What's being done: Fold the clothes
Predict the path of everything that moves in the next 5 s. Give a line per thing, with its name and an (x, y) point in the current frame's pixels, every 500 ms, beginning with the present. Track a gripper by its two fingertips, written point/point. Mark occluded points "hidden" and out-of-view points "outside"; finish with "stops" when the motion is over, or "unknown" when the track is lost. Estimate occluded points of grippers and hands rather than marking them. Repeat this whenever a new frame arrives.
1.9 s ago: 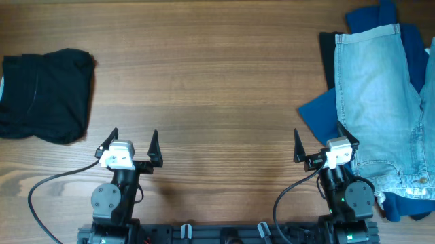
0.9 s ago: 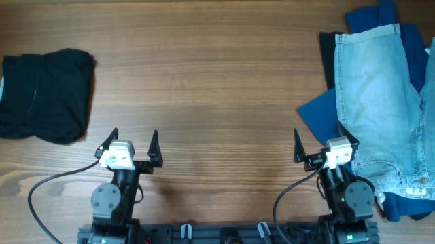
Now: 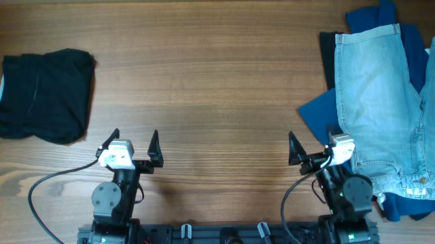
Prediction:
light blue denim shorts: (389, 117) (389, 117) (389, 117) (389, 117) (389, 116) (389, 114) (388, 114) (343, 107) (278, 109) (265, 110) (219, 106)
robot's left gripper: (119, 129)/(154, 130) (121, 118)/(156, 117) (129, 117)/(163, 117) (130, 117)/(163, 117) (130, 117)/(163, 117) (130, 117)/(163, 117) (130, 117)/(163, 117) (130, 117)/(163, 117) (136, 112)/(169, 114) (165, 136)/(184, 125) (153, 122)/(153, 122)
robot's right gripper: (291, 133)/(324, 126) (292, 113)/(325, 113) (337, 139)/(363, 157) (351, 141)/(370, 154) (352, 146)/(367, 156) (360, 141)/(361, 142) (354, 140)/(354, 140) (282, 102)/(282, 102) (189, 102)/(216, 93) (263, 89)/(294, 94) (269, 96)/(302, 102)

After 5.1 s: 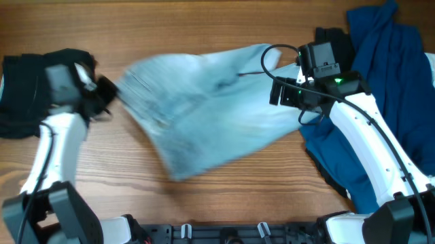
light blue denim shorts: (207, 105) (192, 102) (192, 102) (215, 89) (215, 89) (215, 89) (215, 88) (201, 99) (194, 85) (187, 47) (204, 24)
robot's left gripper: (116, 91)/(117, 89) (146, 125)/(170, 106) (157, 141)/(183, 126) (157, 142)/(183, 127) (146, 147)/(171, 128) (153, 146)/(157, 142) (152, 130)/(153, 129) (134, 148)/(135, 147) (124, 120)/(124, 120) (85, 24)/(85, 24) outside
robot's right gripper: (272, 93)/(305, 99) (243, 60)/(261, 60) (242, 61)/(247, 61) outside (294, 82)/(316, 85) (279, 71)/(300, 78) (286, 84)/(309, 94) (276, 133)/(291, 149) (295, 99)/(296, 100) (344, 18)/(345, 19) outside

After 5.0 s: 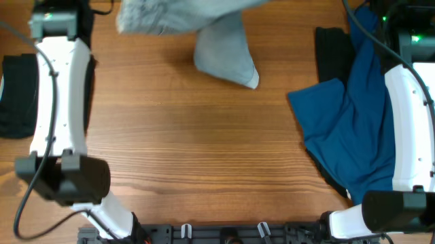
light blue denim shorts: (204, 24) (223, 29) (228, 84) (223, 129) (223, 129) (223, 129) (224, 129) stops
robot's left gripper: outside (148, 36)/(148, 36) (150, 111)/(151, 111) (119, 148)/(143, 136) (135, 87)/(147, 79) (147, 85)/(157, 78) (156, 83)/(156, 82) (156, 83)/(156, 83) stops
robot's right gripper: outside (356, 54)/(357, 54) (355, 104)/(356, 104) (346, 132)/(364, 140) (255, 47)/(272, 49) (241, 50)/(254, 54) (300, 63)/(300, 63) (263, 45)/(276, 52) (265, 59)/(266, 59) (314, 89)/(314, 89) (295, 54)/(306, 61)

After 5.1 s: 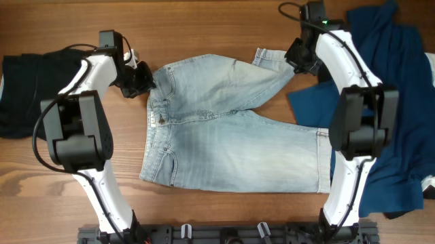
light blue denim shorts: (227, 127) (228, 132) (229, 131) (227, 128) (211, 117) (205, 113) (206, 109) (208, 98) (210, 87) (210, 79) (206, 77)
robot's left gripper: (154, 87)/(154, 87) (153, 94)/(153, 94) (153, 94)/(153, 94) (153, 94)/(153, 94) (119, 86)/(124, 79) (123, 128)/(142, 114) (136, 183)/(152, 162) (146, 177)/(147, 175) (145, 174)/(145, 174) (123, 91)/(123, 91) (109, 79)/(126, 59)
robot's right gripper: (296, 65)/(299, 66) (313, 86)/(326, 96) (273, 69)/(289, 74) (294, 44)/(296, 45) (317, 53)/(337, 63) (304, 78)/(332, 94) (286, 158)/(305, 180) (285, 165)/(296, 188) (296, 152)/(296, 152) (296, 53)/(296, 54) (269, 29)/(283, 39)

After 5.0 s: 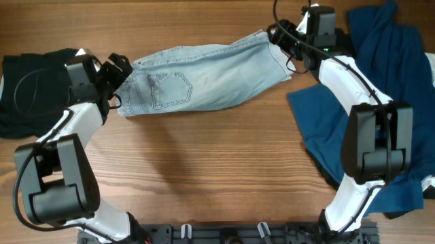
light blue denim shorts: (206, 77) (206, 77) (205, 79) (203, 82) (201, 91) (198, 104) (178, 104) (170, 92) (182, 95) (201, 98) (206, 99)
robot's left gripper: (109, 80)/(126, 59) (120, 102)/(140, 84) (119, 103)/(140, 85) (131, 95)/(132, 94) (113, 111)/(134, 91) (130, 125)/(130, 124) (109, 89)/(110, 88) (107, 64)/(108, 64) (134, 61)/(135, 60) (189, 67)/(190, 66) (186, 56)/(197, 48)
robot's right gripper: (269, 30)/(284, 40) (275, 79)/(290, 91) (268, 87)/(284, 97) (267, 88)/(284, 99) (273, 78)/(291, 86) (243, 77)/(246, 77) (172, 132)/(172, 132) (163, 129)/(163, 129) (209, 98)/(210, 98) (252, 114)/(252, 114) (265, 101)/(265, 101)

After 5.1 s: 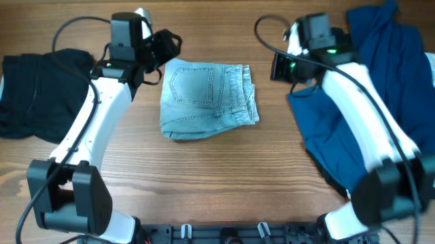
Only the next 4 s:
light blue denim shorts: (207, 99) (207, 99) (205, 117) (203, 117) (217, 123) (183, 104) (149, 85) (129, 73) (131, 73)
robot's left gripper: (167, 47)/(180, 39) (167, 85)/(182, 79) (158, 141)/(175, 135) (166, 88)/(193, 89) (197, 109)/(199, 109) (129, 64)/(129, 64) (103, 51)/(109, 51) (92, 57)/(123, 50) (102, 68)/(129, 58)
robot's right gripper: (272, 70)/(273, 70) (226, 116)/(226, 116) (267, 100)/(270, 100) (265, 86)/(273, 87) (262, 89)/(270, 90) (263, 90)/(270, 91) (261, 92)/(269, 93) (162, 97)/(182, 95) (142, 100)/(162, 100)

